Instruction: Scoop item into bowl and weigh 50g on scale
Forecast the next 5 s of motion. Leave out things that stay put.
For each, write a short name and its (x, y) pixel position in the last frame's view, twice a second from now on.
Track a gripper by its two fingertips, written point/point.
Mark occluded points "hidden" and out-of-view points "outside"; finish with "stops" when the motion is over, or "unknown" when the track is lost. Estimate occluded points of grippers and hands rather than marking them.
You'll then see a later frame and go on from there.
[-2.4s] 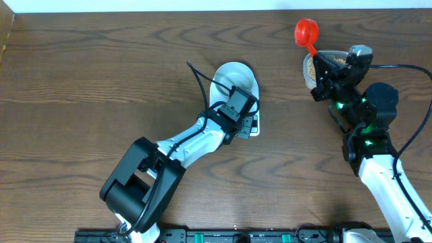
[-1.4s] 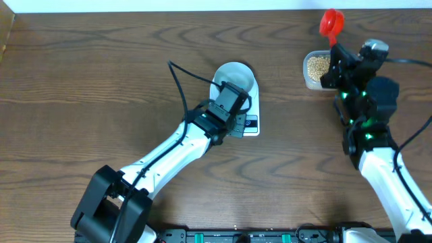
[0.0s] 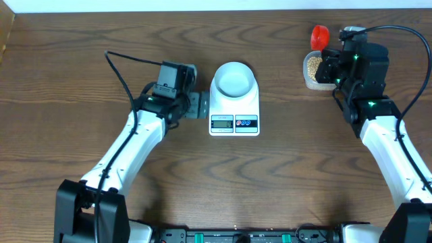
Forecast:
red measuring scoop: (321, 41) (319, 40) (318, 39) (315, 39) (313, 39) (312, 39) (312, 39) (312, 39) (312, 39) (313, 43) (321, 50)
robot's left gripper: (175, 99)/(205, 104) (173, 85)/(200, 106) (177, 100)/(198, 126) (178, 99)/(198, 126) (178, 97)/(198, 124) (171, 95)/(192, 119) (175, 94)/(195, 119) (175, 95)/(195, 120) (170, 96)/(191, 121) (173, 99)/(192, 125) (173, 99)/(192, 125)
robot's right gripper: (324, 52)/(324, 52) (322, 51)/(322, 51) (322, 49)/(322, 49) (318, 50)/(318, 50) (317, 50)/(317, 50) (316, 50)/(316, 50) (316, 50)/(316, 50) (316, 50)/(316, 50) (316, 50)/(316, 50) (316, 53)/(316, 53) (329, 60)/(329, 60)

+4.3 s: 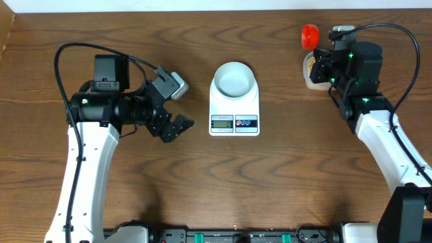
red measuring scoop: (312, 39) (315, 48) (331, 54) (332, 53) (339, 55) (340, 60) (337, 65) (335, 68) (334, 70) (332, 73) (331, 73)
robot's right gripper: (316, 50)/(316, 50) (321, 56)/(321, 56) (334, 62)/(334, 62) (335, 60)/(335, 60) (341, 63)/(341, 63) (338, 70)/(338, 70) (334, 76)/(334, 76) (329, 79)/(329, 79) (327, 79)/(327, 79) (330, 78)/(330, 78) (331, 80)/(331, 80)

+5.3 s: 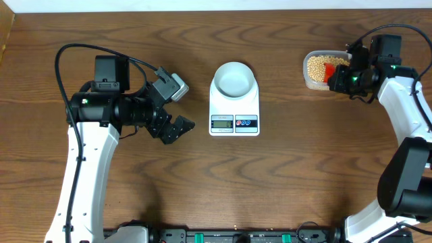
red measuring scoop: (330, 73) (330, 73) (330, 73) (331, 73) (332, 73) (330, 72) (330, 72) (334, 73) (340, 74) (341, 74) (345, 74)
robot's right gripper: (330, 81)/(330, 81) (340, 80)/(340, 80) (338, 82)/(338, 82) (338, 83)/(338, 83) (338, 83)/(338, 83) (338, 83)/(338, 83) (335, 84)/(335, 84) (344, 86)/(344, 86) (352, 85)/(352, 85) (354, 87)/(354, 87) (357, 87)/(357, 87)

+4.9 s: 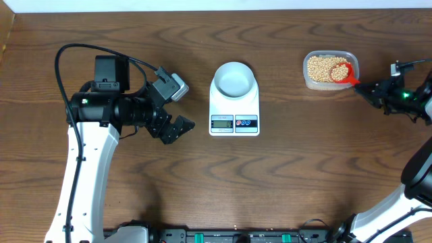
red measuring scoop: (344, 74) (349, 74) (350, 74) (344, 70) (330, 60) (299, 52) (263, 56) (255, 59) (250, 63) stops
robot's right gripper: (356, 87)/(356, 87) (361, 89)/(361, 89) (362, 88)/(362, 88) (357, 84)/(357, 84) (345, 73)/(345, 73) (313, 62)/(313, 62) (278, 67)/(278, 67) (268, 70)/(268, 70) (266, 73)/(266, 73) stops

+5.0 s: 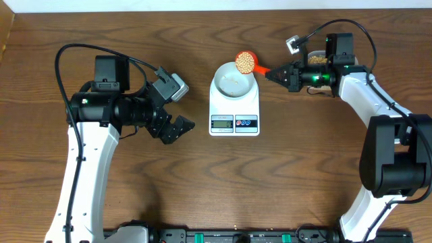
red measuring scoop: (250, 64) (246, 68) (246, 68) (246, 68) (246, 69) (245, 69) (243, 70) (242, 69) (242, 69) (242, 68) (242, 63)

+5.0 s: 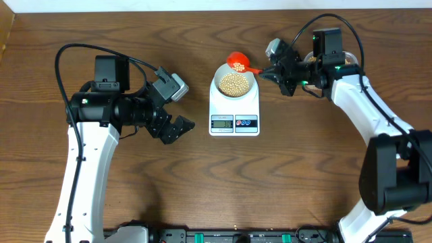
red measuring scoop: (242, 63) (244, 61) (273, 52) (303, 43) hidden hidden hidden hidden hidden hidden (331, 74)
robot's right gripper: (260, 73)/(260, 73) (263, 71)/(263, 71) (263, 70)/(263, 70) (307, 44)/(307, 44) (354, 67)/(354, 67) (351, 76)/(351, 76) (351, 73)/(351, 73) (348, 72)/(348, 72) (346, 79)/(346, 79) (332, 86)/(332, 86) (332, 87)/(332, 87)

